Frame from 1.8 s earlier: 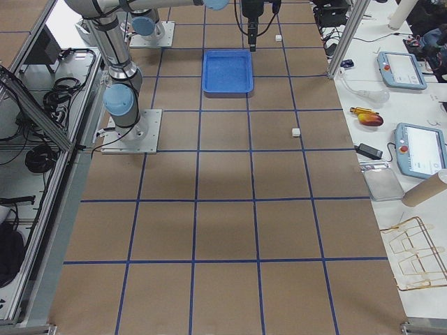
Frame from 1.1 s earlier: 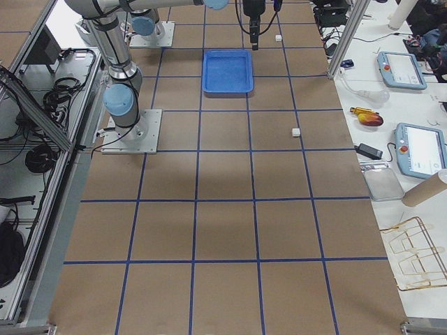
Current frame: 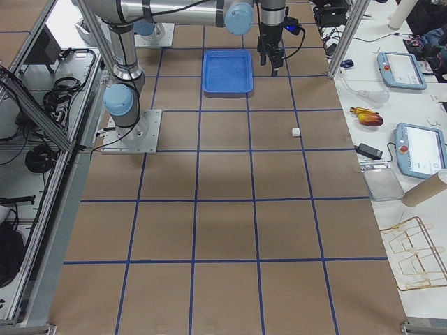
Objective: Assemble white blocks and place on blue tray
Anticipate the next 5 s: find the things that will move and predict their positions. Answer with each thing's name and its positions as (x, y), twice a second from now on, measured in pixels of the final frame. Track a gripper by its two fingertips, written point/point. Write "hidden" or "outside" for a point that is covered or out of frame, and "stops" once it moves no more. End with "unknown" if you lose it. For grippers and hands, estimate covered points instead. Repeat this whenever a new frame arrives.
small white block: hidden hidden (279, 38) (279, 38) (279, 38) (279, 38) (279, 38) (275, 37) (269, 38) (244, 46) hidden
robot's left gripper: outside outside/(250, 4) (266, 14)/(267, 22) (270, 23)/(271, 32) (275, 28)/(277, 36) (279, 32)/(280, 40) (278, 35)/(280, 43) (278, 38)/(279, 41) (268, 38)/(269, 41) (244, 44)/(245, 48) (235, 58)/(235, 61)
robot's right gripper: (266, 80)/(279, 91) (273, 112)/(293, 119) (283, 125)/(303, 125) (290, 127)/(310, 125) (289, 131)/(307, 130) (287, 134)/(305, 133) (287, 134)/(304, 133) (291, 133)/(298, 133) (287, 113)/(295, 113) (269, 92)/(276, 91) (249, 81)/(256, 81)

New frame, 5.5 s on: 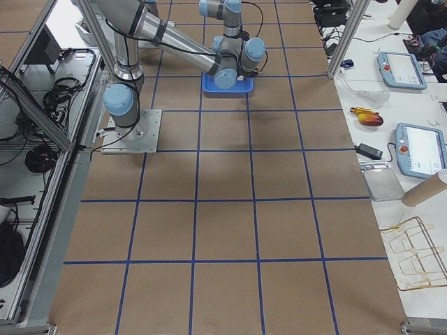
small white block: (240, 78) (235, 78) (232, 79) (230, 79) stops
robot's right gripper: (237, 78)/(243, 78) (231, 78)/(238, 78) (227, 79)/(234, 79) (226, 79)/(232, 79) (225, 76)/(231, 76) (225, 76)/(231, 76) (225, 76)/(231, 76) (224, 75)/(231, 75) (224, 76)/(231, 76) (223, 75)/(237, 75) (231, 68)/(248, 69)

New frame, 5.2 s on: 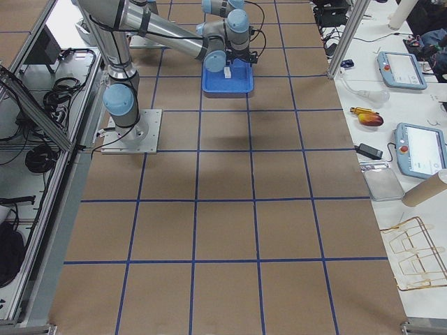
robot's left gripper: (228, 66)/(228, 66) (227, 69)/(227, 69) (227, 69)/(227, 69) (231, 66)/(231, 66) (237, 49)/(237, 49) (241, 7)/(241, 8) outside outside outside outside outside
robot's right gripper: (235, 60)/(252, 64) (238, 49)/(256, 54) (236, 37)/(250, 46) (242, 35)/(250, 47) (256, 27)/(260, 41) (252, 27)/(253, 41) (247, 28)/(247, 42) stops

